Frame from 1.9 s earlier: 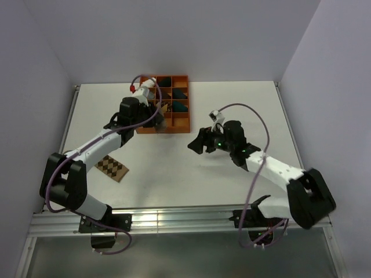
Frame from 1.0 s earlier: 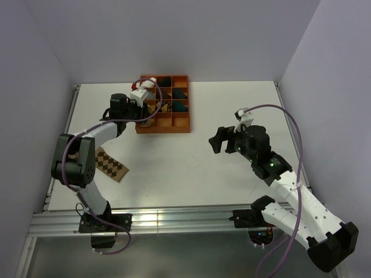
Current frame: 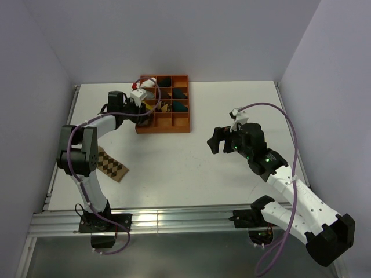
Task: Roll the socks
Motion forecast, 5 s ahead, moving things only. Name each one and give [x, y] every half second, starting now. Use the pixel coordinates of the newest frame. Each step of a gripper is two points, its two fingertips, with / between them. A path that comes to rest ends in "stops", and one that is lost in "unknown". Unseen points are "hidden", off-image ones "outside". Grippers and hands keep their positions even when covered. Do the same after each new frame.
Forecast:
brown argyle sock: [97, 162] [97, 162] [97, 162] [97, 162] [97, 162] [97, 162] [97, 162] [97, 162] [97, 162] [102, 161] [116, 157]
robot's left gripper: [144, 114]/[148, 117] [146, 117]/[150, 120] [146, 118]/[150, 121] [143, 120]/[147, 123] [144, 120]/[149, 124] [142, 111]/[149, 116] [145, 116]/[149, 119] [141, 113]/[150, 116] [104, 117]/[120, 109] [102, 156]/[113, 144] [113, 161]/[124, 150]
robot's right gripper: [208, 141]/[226, 137] [208, 141]/[225, 137] [208, 141]/[225, 137] [208, 141]/[225, 137] [208, 142]/[225, 137] [208, 141]/[225, 136] [208, 141]/[225, 136] [208, 141]/[225, 136] [207, 144]/[223, 138] [206, 151]/[221, 145] [207, 152]/[221, 146]

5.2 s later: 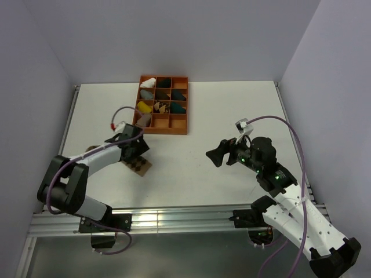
brown argyle sock: [121, 156] [183, 167] [188, 170] [192, 167] [198, 159] [201, 155] [201, 155] [200, 153] stops
robot's left gripper: [133, 158]/[146, 149] [187, 176]/[202, 179] [183, 162]/[199, 164] [188, 151]/[201, 152] [208, 139]/[221, 143] [178, 105]/[194, 103] [123, 132]/[141, 124] [109, 136]/[128, 127] [110, 137]/[128, 127] [112, 137]/[129, 128] [113, 137]/[130, 129]
robot's right gripper: [207, 152]/[221, 146] [209, 149]/[224, 144] [214, 144]/[231, 140] [228, 144]/[246, 143] [228, 144]/[247, 144] [215, 152]/[230, 149] [197, 160]/[212, 156] [193, 156]/[207, 152] [184, 155]/[195, 150] [182, 176]/[186, 172] [183, 179]/[188, 173]

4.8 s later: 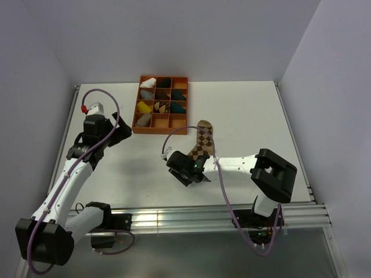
robot's left gripper: [112, 137]/[130, 129] [113, 138]/[130, 129] [114, 137]/[131, 128] [114, 137]/[131, 128] [114, 137]/[131, 128] [116, 138]/[133, 130] [124, 142]/[139, 134] [153, 158]/[167, 150] [162, 166]/[175, 158] [169, 164]/[173, 161] [172, 163]/[172, 163]
robot's right gripper: [184, 179]/[189, 174] [183, 179]/[187, 173] [181, 178]/[185, 172] [180, 177]/[184, 172] [178, 177]/[183, 172] [178, 173]/[179, 172] [179, 172]/[179, 172] [179, 173]/[179, 173] [179, 172]/[179, 172] [180, 172]/[180, 172] [181, 171]/[182, 170]

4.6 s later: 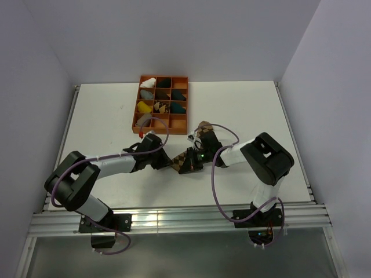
robot's left gripper: [169, 164]/[172, 162] [172, 163]/[172, 163] [172, 161]/[172, 161] [172, 162]/[172, 162] [172, 162]/[172, 162] [172, 161]/[172, 161] [167, 153]/[175, 150] [166, 159]/[172, 155] [168, 161]/[169, 160] [170, 163]/[171, 162] [174, 161]/[174, 161]
robot's right gripper: [180, 172]/[180, 172] [181, 169]/[184, 168] [178, 170]/[184, 165] [174, 173]/[181, 167] [172, 173]/[178, 167] [175, 168]/[175, 168] [177, 166]/[177, 166] stops

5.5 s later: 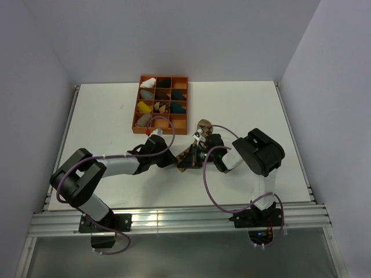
robot's right gripper: [178, 166]/[178, 166] [182, 160]/[187, 159] [179, 167]/[187, 162] [185, 168]/[188, 166] [185, 166]/[192, 163] [180, 168]/[186, 164] [185, 166]/[189, 164] [180, 168]/[184, 163] [183, 169]/[187, 165] [185, 165]/[188, 162] [183, 163]/[183, 163]

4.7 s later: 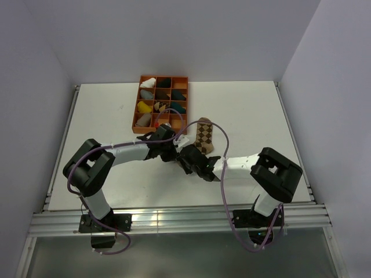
robot's left gripper: [179, 159]/[179, 159] [173, 160]/[177, 158] [169, 163]/[174, 160] [173, 161]/[177, 158] [175, 159]/[180, 156] [179, 157]/[180, 156] [178, 156]/[179, 156] [175, 157]/[176, 157] [174, 158]/[175, 158] stops
robot's right gripper: [183, 164]/[185, 162] [183, 163]/[183, 163] [185, 163]/[185, 163] [185, 165]/[185, 165] [185, 165]/[186, 165] [186, 165]/[186, 165] [187, 167]/[192, 165] [183, 169]/[189, 165] [176, 169]/[181, 164] [177, 169]/[181, 165] [180, 166]/[180, 166]

